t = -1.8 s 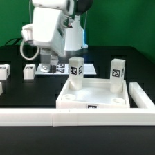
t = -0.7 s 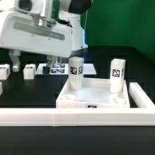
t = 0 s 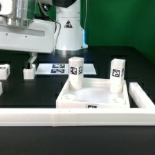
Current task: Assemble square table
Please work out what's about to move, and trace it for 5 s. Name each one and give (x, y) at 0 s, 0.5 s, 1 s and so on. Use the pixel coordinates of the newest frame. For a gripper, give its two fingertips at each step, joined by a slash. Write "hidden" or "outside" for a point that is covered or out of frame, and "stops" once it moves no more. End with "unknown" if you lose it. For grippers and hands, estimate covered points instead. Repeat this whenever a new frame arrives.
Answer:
gripper: outside/(24, 68) (5, 69)/(30, 70) (10, 69)/(35, 69) (10, 69)/(33, 68) (13, 69)/(36, 68) (19, 69)/(40, 69) (21, 69)/(42, 68) (21, 70)/(41, 70) (21, 70)/(41, 70) (20, 69)/(40, 68) (22, 72)/(40, 72)

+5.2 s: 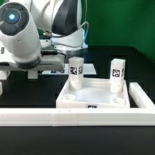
white table leg: (33, 71) (34, 70) (38, 61) (40, 56) (40, 55) (38, 56) (44, 59) (58, 61) (76, 63) (84, 64) (94, 67)
gripper: (26, 72)/(39, 72) (29, 72)/(37, 72) (35, 60)/(44, 60) (34, 58)/(44, 58) (36, 58)/(47, 57) (31, 57)/(42, 57) (38, 56)/(50, 55) (54, 61)/(67, 60) (66, 62)/(78, 62) (82, 65)/(95, 64) (84, 65)/(97, 65)

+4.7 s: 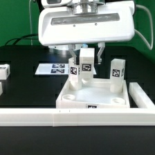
white table leg: (87, 65) (99, 69) (101, 71) (108, 73) (113, 76) (118, 79) (119, 82) (120, 85) stops
gripper: (80, 64)/(93, 64) (89, 65)/(103, 64) (94, 69)/(108, 69) (100, 71)/(114, 70) (105, 74)/(119, 73) (112, 78)/(125, 77) (113, 79)/(126, 78) (112, 85)/(126, 84) (108, 86)/(131, 85) (104, 87)/(133, 85) (104, 75)/(134, 73)

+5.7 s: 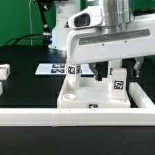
white table leg: (119, 85) (119, 85) (119, 85) (119, 85) (122, 85) (125, 85) (126, 85) (129, 85) stops
white square tabletop: (94, 94) (94, 94) (94, 94) (94, 94) (97, 94) (100, 95) (101, 95) stops
gripper: (102, 80)/(131, 77) (104, 79)/(134, 78) (104, 79)/(133, 78) (112, 79)/(125, 78) (113, 78)/(126, 79) (119, 77)/(129, 80) (121, 77)/(129, 80) (117, 76)/(137, 81) (119, 78)/(148, 79) (117, 79)/(147, 78) (115, 80)/(142, 77)

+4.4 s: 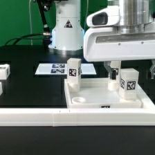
white table leg: (129, 85) (129, 85) (128, 85) (129, 85) (130, 85) (131, 86) (131, 86) stops
white square tabletop: (101, 95) (101, 95) (101, 95) (102, 95) (105, 95) stops
gripper: (117, 79)/(146, 78) (115, 80)/(142, 77) (120, 80)/(137, 78) (123, 79)/(136, 79) (124, 78)/(137, 79) (126, 78)/(135, 80) (123, 77)/(141, 81) (119, 79)/(148, 81) (119, 80)/(149, 80) (121, 82)/(149, 79) (128, 82)/(140, 80)

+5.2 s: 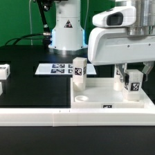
gripper: (128, 82)/(140, 81) (125, 82)/(138, 82) (126, 81)/(137, 83) (126, 80)/(135, 83) (119, 80)/(145, 84) (117, 80)/(147, 81) (119, 81)/(147, 79) (126, 81)/(138, 80) (125, 81)/(138, 80) (124, 80)/(137, 81) (126, 79)/(136, 82)

